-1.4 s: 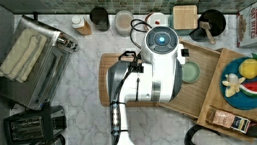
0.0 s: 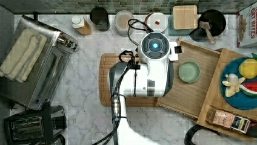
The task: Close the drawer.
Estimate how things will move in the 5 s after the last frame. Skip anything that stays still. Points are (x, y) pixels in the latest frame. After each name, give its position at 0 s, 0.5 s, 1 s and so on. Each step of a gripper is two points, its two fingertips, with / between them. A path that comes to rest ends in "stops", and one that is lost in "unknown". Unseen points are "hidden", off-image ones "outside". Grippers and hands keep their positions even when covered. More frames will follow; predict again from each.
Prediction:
wooden drawer with black handle: (188, 79) (188, 79) (188, 79) (188, 79) (188, 79) (189, 79) (197, 82) (212, 87) (230, 93) stops
gripper: (152, 60)/(149, 58) (150, 60)/(148, 58) (149, 63)/(147, 62) (152, 60)/(149, 59) (153, 61)/(150, 60) (156, 66)/(153, 65) (162, 68)/(159, 68) (179, 73)/(175, 73) (200, 80)/(197, 80) stops

